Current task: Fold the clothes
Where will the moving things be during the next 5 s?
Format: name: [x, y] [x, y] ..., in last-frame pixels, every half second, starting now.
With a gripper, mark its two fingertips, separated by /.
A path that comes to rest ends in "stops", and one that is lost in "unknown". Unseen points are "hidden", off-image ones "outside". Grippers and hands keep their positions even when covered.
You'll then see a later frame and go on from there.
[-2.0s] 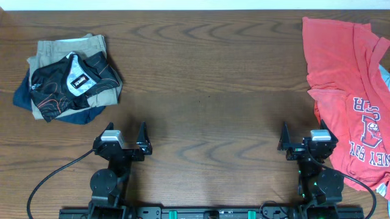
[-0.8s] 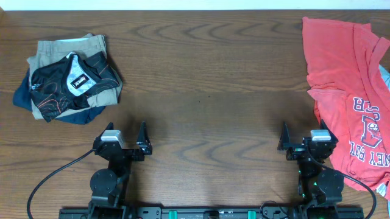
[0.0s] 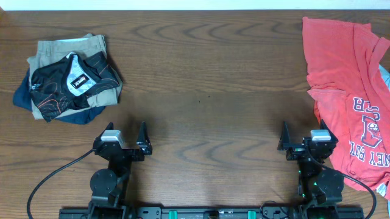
red printed T-shirt: [356, 102] [356, 102] [356, 102] [356, 102] [356, 102] [356, 102] [356, 102] [356, 102] [356, 99] [341, 101] [311, 111]
light blue shirt: [385, 116] [385, 116] [385, 116] [385, 116] [385, 116] [385, 116] [385, 116] [385, 116] [385, 116] [379, 117] [361, 121]
robot's right gripper: [285, 122]/[320, 121] [285, 122]/[320, 121] [286, 122]/[320, 120] [285, 122]/[319, 121] [288, 118]/[323, 116] [290, 94]/[324, 94] [332, 103]/[352, 109] [334, 115]/[349, 121] [339, 116]/[339, 116] [319, 103]/[319, 103] [239, 93]/[250, 90]

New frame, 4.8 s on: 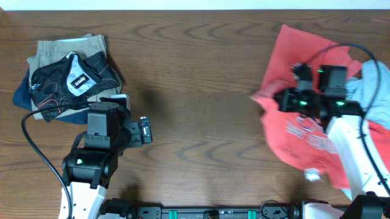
red printed T-shirt: [321, 111] [296, 111] [291, 110] [288, 109] [287, 109] [279, 108] [239, 102] [206, 97] [206, 97] [206, 96] [200, 95]
light blue shirt: [369, 119] [350, 125] [349, 126] [349, 127] [349, 127] [340, 127] [295, 131] [259, 134] [256, 134] [253, 135] [291, 136]
robot's left gripper: [117, 125]/[148, 122] [118, 123]/[150, 121] [148, 115]/[175, 113] [202, 120]/[225, 120] [236, 131]/[255, 131] [220, 129]/[220, 128] [124, 91]/[138, 81] [146, 138]/[169, 124] [181, 145]/[192, 141] [181, 147]/[182, 147] [148, 147]/[148, 147]
robot's right gripper: [273, 94]/[273, 94] [250, 103]/[278, 103] [299, 113]/[328, 125] [312, 117]/[341, 133] [312, 118]/[341, 134] [313, 118]/[342, 134] [314, 119]/[342, 134] [305, 119]/[317, 125] [270, 114]/[278, 116] [260, 114]/[260, 114] [343, 132]/[344, 133]

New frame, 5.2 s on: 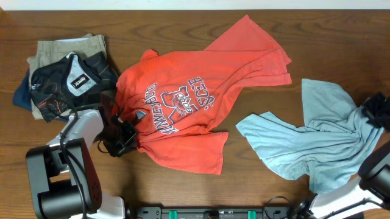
red printed T-shirt: [196, 95] [196, 95] [196, 95] [196, 95] [195, 95] [192, 96] [185, 99] [185, 99] [185, 99] [228, 116] [233, 116]
light blue shirt: [317, 137] [317, 137] [321, 136] [335, 140] [358, 148] [360, 152] stops
robot's left gripper: [138, 147]/[138, 146] [139, 150]/[140, 149] [140, 150]/[140, 149] [140, 150]/[140, 149] [140, 150]/[140, 149] [127, 159]/[127, 159] [98, 152]/[124, 133] [125, 169]/[148, 150] [139, 172]/[163, 155] [144, 174]/[168, 159] [151, 172]/[176, 158]
robot's right gripper: [363, 117]/[366, 121] [292, 106]/[299, 108] [262, 143]/[268, 144] [315, 136]/[322, 142] [361, 131]/[367, 141] [304, 95]/[314, 100] [276, 93]/[290, 95] [265, 91]/[278, 96] [273, 86]/[273, 86] [333, 114]/[335, 116] [327, 113]/[335, 119]

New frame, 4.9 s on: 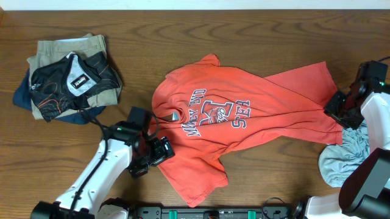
red printed T-shirt: [233, 116] [233, 116] [238, 113] [240, 110] [238, 106] [236, 103] [236, 102] [235, 99] [231, 93] stops
robot's left gripper: [148, 170]/[173, 156] [174, 165]/[177, 164] [150, 143]/[150, 142] [144, 147]/[144, 146] [145, 137]/[146, 137] [146, 124]/[147, 124] stops
robot's right gripper: [328, 113]/[336, 119] [321, 111]/[329, 117] [278, 104]/[281, 104] [232, 123]/[233, 122] [215, 100]/[218, 99] [230, 80]/[247, 78] [293, 94]/[303, 97] [295, 92]/[302, 95] [277, 68]/[288, 71] [309, 88]/[324, 95] [302, 111]/[310, 118]

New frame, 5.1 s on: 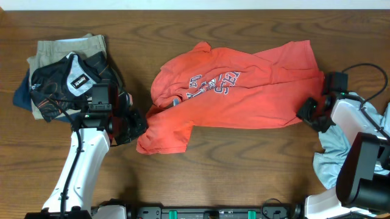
red printed T-shirt: [230, 92] [230, 92] [233, 98] [236, 103] [238, 102] [231, 96] [230, 96] [230, 97] [219, 30] [221, 18] [228, 74]
robot's left gripper: [146, 126]/[147, 126] [146, 126]/[147, 126] [147, 129]/[148, 129] [148, 135]/[148, 135] [147, 132]/[147, 132] [126, 98]/[127, 98] [104, 74]/[105, 74] [127, 45]/[128, 45] outside [107, 14]/[108, 14] [129, 93]/[130, 93]
robot's right gripper: [301, 115]/[309, 122] [306, 119]/[306, 119] [310, 132]/[310, 132] [334, 130]/[334, 130] [332, 131]/[332, 131] [359, 101]/[359, 101] [389, 71]/[389, 71] [344, 45]/[344, 45] outside [378, 13]/[378, 13] [341, 90]/[341, 90]

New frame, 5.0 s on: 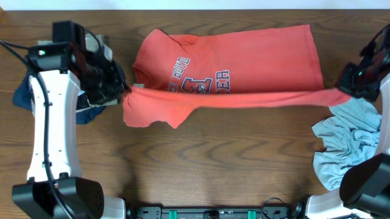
red printed T-shirt: [228, 74] [226, 94] [224, 100] [224, 84] stops
robot's left gripper: [129, 93]/[130, 93] [137, 143]/[137, 142] [131, 147]/[131, 147] [131, 93]/[131, 93] [125, 109]/[147, 95] [128, 122]/[152, 110] [129, 128]/[153, 118] [129, 118]/[153, 108] stops
robot's right gripper: [341, 90]/[341, 90] [336, 130]/[336, 130] [335, 134]/[335, 134] [328, 86]/[328, 86] [306, 84]/[326, 93] [316, 130]/[323, 133] [334, 145]/[344, 154] [323, 102]/[327, 105] [330, 119]/[330, 119] [352, 149]/[356, 153] [364, 138]/[366, 142]

